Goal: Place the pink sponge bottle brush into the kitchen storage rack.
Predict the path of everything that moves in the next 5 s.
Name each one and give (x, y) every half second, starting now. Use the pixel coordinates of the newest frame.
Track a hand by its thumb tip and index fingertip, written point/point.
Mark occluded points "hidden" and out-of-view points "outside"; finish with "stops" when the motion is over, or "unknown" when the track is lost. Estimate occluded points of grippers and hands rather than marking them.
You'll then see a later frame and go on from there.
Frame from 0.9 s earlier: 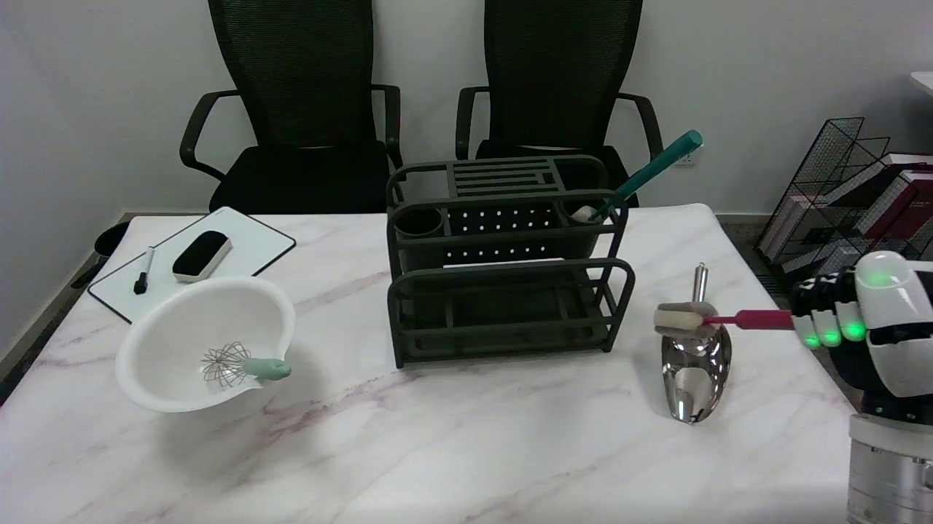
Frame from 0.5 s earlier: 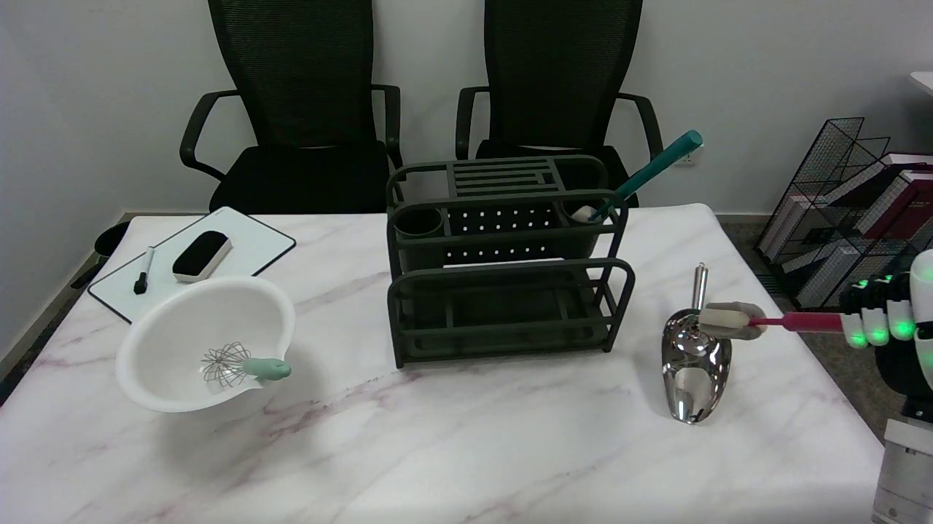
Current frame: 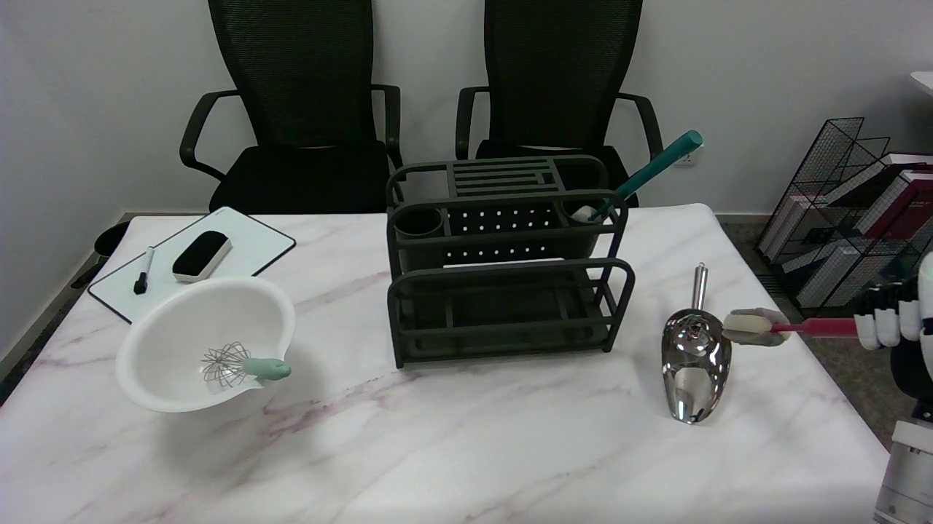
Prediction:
pink sponge bottle brush: (799, 326) (706, 278) (651, 253) (573, 231) (474, 199) (426, 159) (423, 138) (420, 117) (423, 119) (427, 142) (423, 159)
five-fingered robot hand: (891, 288)/(862, 311) (787, 233)/(761, 258) (725, 205)/(701, 229) (637, 170)/(616, 195) (530, 103)/(512, 133) (475, 37)/(458, 67) (456, 23)/(439, 45) (436, 9)/(420, 23) (429, 6)/(413, 26) (426, 31)/(411, 55) (416, 56)/(403, 80)

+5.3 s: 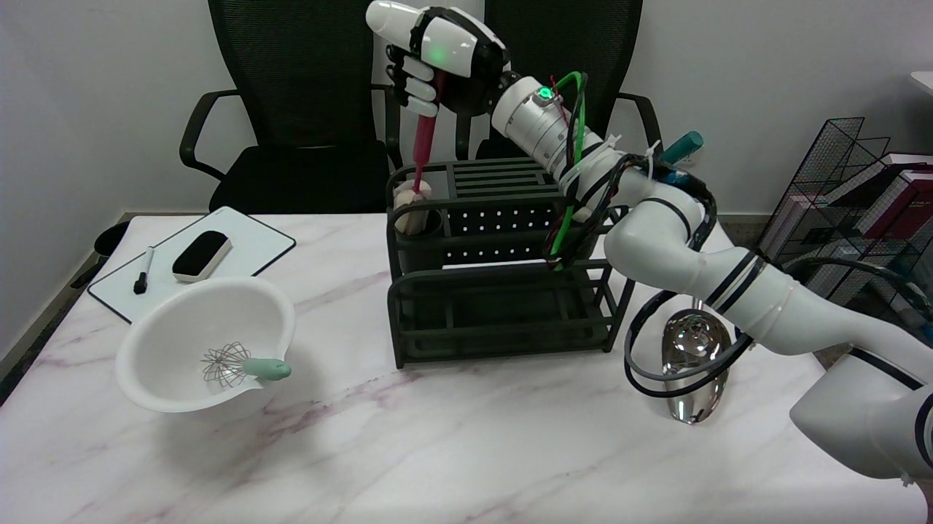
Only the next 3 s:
pink sponge bottle brush: (420, 166) (421, 168) (423, 170) (422, 178) (423, 185) (427, 192) (442, 195)
five-fingered robot hand: (410, 67)/(397, 90) (409, 71)/(396, 95) (407, 77)/(394, 102) (401, 93)/(390, 119) (394, 107)/(375, 120) (385, 121)/(344, 98) (402, 67)/(359, 54)

